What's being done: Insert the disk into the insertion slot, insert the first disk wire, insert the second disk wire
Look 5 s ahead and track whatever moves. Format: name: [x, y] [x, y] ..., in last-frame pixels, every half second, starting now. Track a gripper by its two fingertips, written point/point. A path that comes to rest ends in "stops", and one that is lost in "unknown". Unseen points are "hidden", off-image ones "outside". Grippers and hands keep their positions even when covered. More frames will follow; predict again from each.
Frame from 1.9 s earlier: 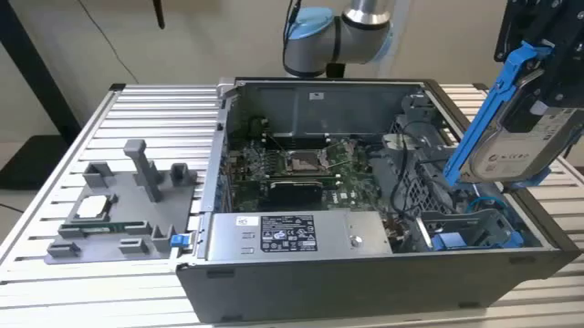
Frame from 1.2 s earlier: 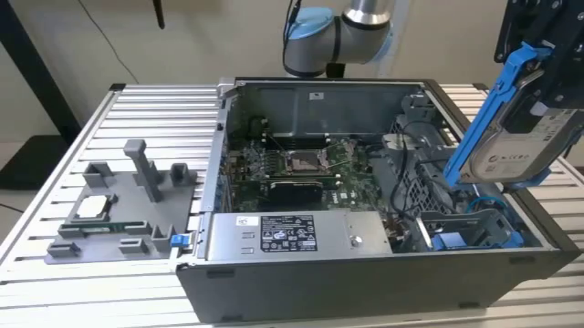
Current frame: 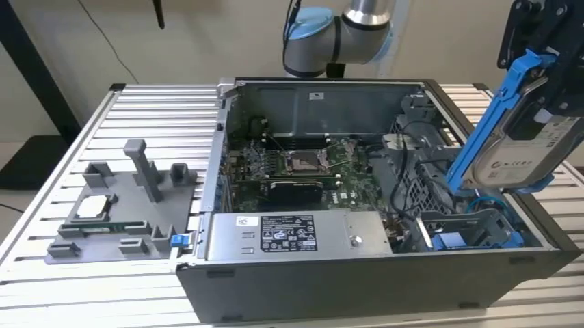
hard disk in blue caddy: [534, 131] [535, 134] [536, 135] [537, 136] [538, 140] [537, 144] [537, 147] [537, 148] stops
gripper: [512, 128]/[512, 128] [513, 131]/[513, 131] [514, 133]/[514, 133] [514, 133]/[514, 133] [516, 138]/[516, 138] [515, 141]/[515, 141] [514, 144]/[514, 144] [513, 145]/[513, 145] stops

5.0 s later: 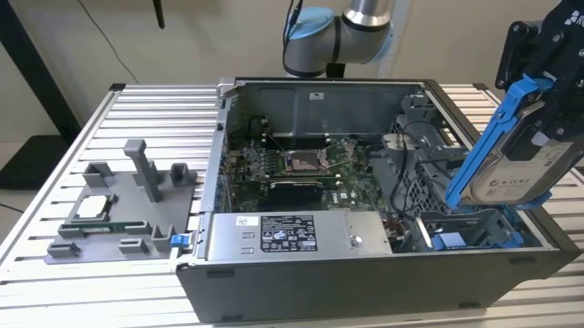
hard disk in blue caddy: [534, 151] [528, 158] [521, 164] [514, 171] [509, 174] [503, 178] [499, 181] [496, 183] [495, 184] stops
gripper: [510, 148]/[510, 148] [506, 154]/[506, 154] [500, 161]/[500, 161] [494, 167]/[494, 167] [489, 172]/[489, 172] [484, 174]/[484, 174] [480, 177]/[480, 177] [477, 179]/[477, 179] [475, 179]/[475, 179] [475, 181]/[475, 181] [473, 184]/[473, 184]

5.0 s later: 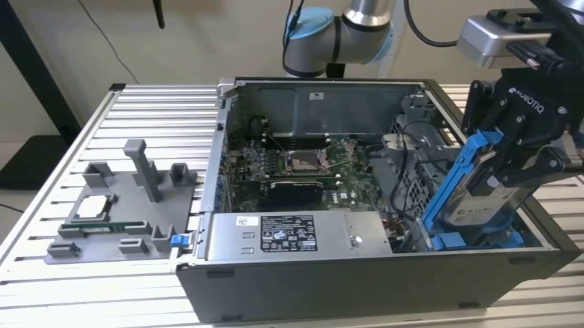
hard disk in blue caddy: [493, 188] [489, 192] [486, 195] [485, 197] [467, 219] [458, 230] stops
gripper: [473, 184]/[473, 184] [470, 188]/[470, 188] [467, 192]/[467, 192] [466, 193]/[466, 193] [454, 160]/[493, 217] [455, 159]/[494, 216] [457, 155]/[497, 212] [460, 150]/[502, 207] [462, 147]/[504, 204] [460, 144]/[502, 200] [453, 136]/[492, 189]

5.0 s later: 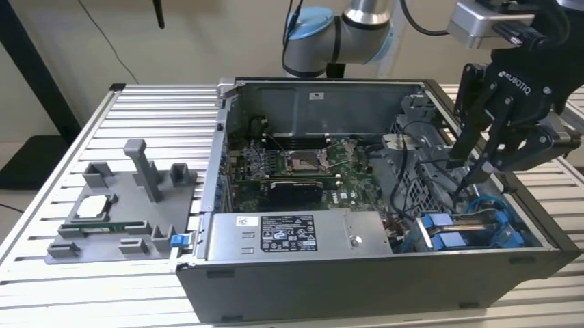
gripper: [453, 136]/[492, 189] [451, 134]/[488, 186] [448, 132]/[484, 182] [449, 131]/[483, 181] [446, 132]/[479, 182] [454, 162]/[454, 162] stops

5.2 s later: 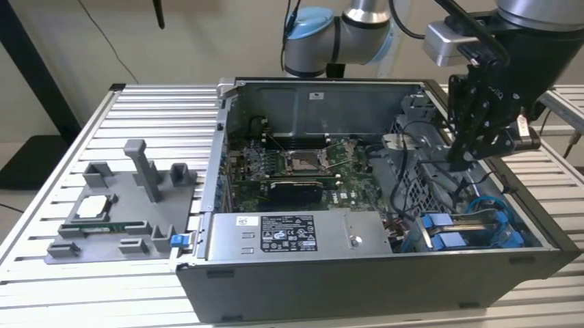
black disk cable: [429, 166] [431, 166] [433, 166] [436, 168] [438, 170] [439, 171] stops
gripper: [457, 164]/[457, 164] [460, 166]/[460, 166] [464, 168]/[464, 168] [469, 171]/[469, 171] [473, 176]/[473, 176] [477, 180]/[477, 180] [477, 180]/[477, 180] [478, 183]/[478, 183] [478, 186]/[478, 186] stops

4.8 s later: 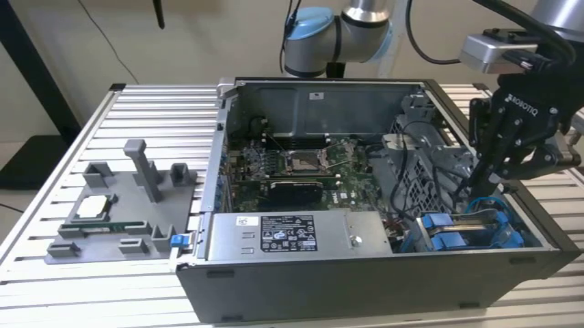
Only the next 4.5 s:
black disk cable: [442, 173] [442, 173] [442, 173] [442, 173] [442, 173] [445, 174] [448, 174] [451, 174] stops
gripper: [479, 189]/[479, 189] [479, 189]/[479, 189] [479, 188]/[479, 188] [479, 188]/[479, 188] [480, 189]/[480, 189] [484, 192]/[484, 192] [487, 196]/[487, 196] [490, 199]/[490, 199] stops

